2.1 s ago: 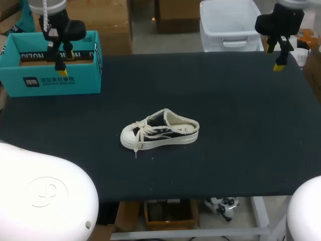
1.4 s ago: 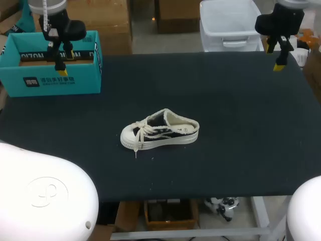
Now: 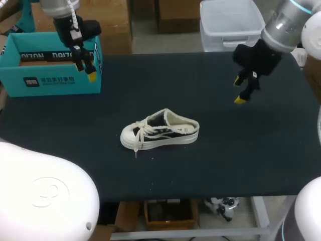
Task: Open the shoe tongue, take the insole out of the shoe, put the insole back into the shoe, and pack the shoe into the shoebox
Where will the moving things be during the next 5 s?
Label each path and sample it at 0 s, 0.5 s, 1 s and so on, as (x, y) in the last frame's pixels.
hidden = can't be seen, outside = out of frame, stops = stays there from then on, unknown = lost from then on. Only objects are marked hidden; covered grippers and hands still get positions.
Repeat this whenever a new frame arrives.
robot's left gripper: (87, 71) (89, 74) (105, 84) (118, 93) (124, 99) (131, 101) (132, 102) (133, 103) (134, 104) (138, 106) (154, 111)
robot's right gripper: (239, 91) (239, 95) (225, 104) (216, 113) (204, 119) (197, 125) (196, 128) (191, 130) (188, 133) stops

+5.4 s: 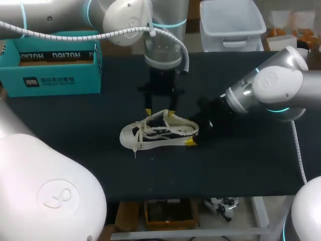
robot's left gripper: (159, 111) (162, 115) (162, 118) (155, 114) (134, 114) (129, 118) (132, 107) (152, 99) (158, 100) (165, 111) (164, 121)

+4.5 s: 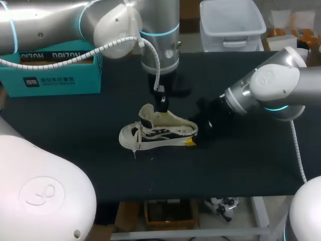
robot's left gripper: (165, 111) (164, 121) (164, 129) (164, 136) (164, 138) (164, 139) (164, 139) (163, 137) (163, 134) (162, 131) (163, 129)

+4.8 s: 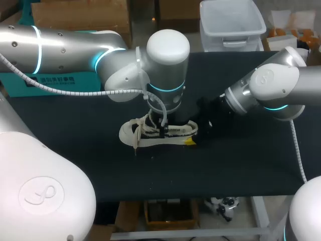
blue and white insole: (159, 132) (159, 132) (162, 129) (167, 125) (174, 119) (179, 111) (178, 103) (165, 102) (152, 101) (134, 103) (110, 110)
robot's left gripper: (163, 130) (164, 128) (170, 117) (173, 118) (175, 110) (181, 104) (179, 95) (174, 91) (149, 90) (131, 94) (106, 105)
robot's right gripper: (187, 134) (188, 133) (188, 134) (188, 134) (188, 134) (188, 134) (189, 135) (202, 132) (202, 108) (186, 104) (170, 108)

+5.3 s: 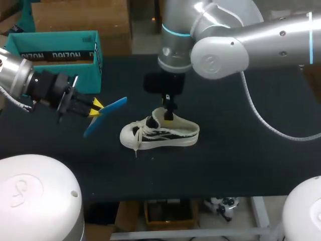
black and white canvas shoe: (160, 131) (160, 131) (160, 130) (161, 129) (165, 132) (161, 134) (160, 137) (164, 139) stops
blue and white insole: (104, 115) (103, 118) (108, 114) (115, 105) (130, 91) (139, 84) (141, 83) (143, 84) (140, 91) (143, 102) (146, 107)
robot's left gripper: (99, 109) (98, 113) (101, 111) (110, 100) (126, 84) (135, 76) (136, 75) (138, 76) (135, 83) (137, 94) (141, 99)
robot's right gripper: (167, 111) (165, 115) (165, 115) (169, 115) (173, 118) (171, 123) (170, 128) (175, 129) (184, 130) (191, 132) (195, 135)

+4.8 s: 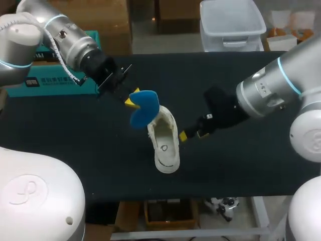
blue and white insole: (145, 108) (147, 106) (148, 101) (149, 96) (153, 93) (153, 92) (155, 89) (156, 95) (158, 101) stops
robot's left gripper: (139, 100) (141, 97) (139, 92) (143, 90) (148, 87) (148, 85) (149, 81) (152, 90) (151, 96) stops
robot's right gripper: (194, 135) (196, 134) (193, 131) (194, 135) (190, 138) (192, 142) (191, 142) (191, 140) (187, 136) (181, 130) (180, 131)

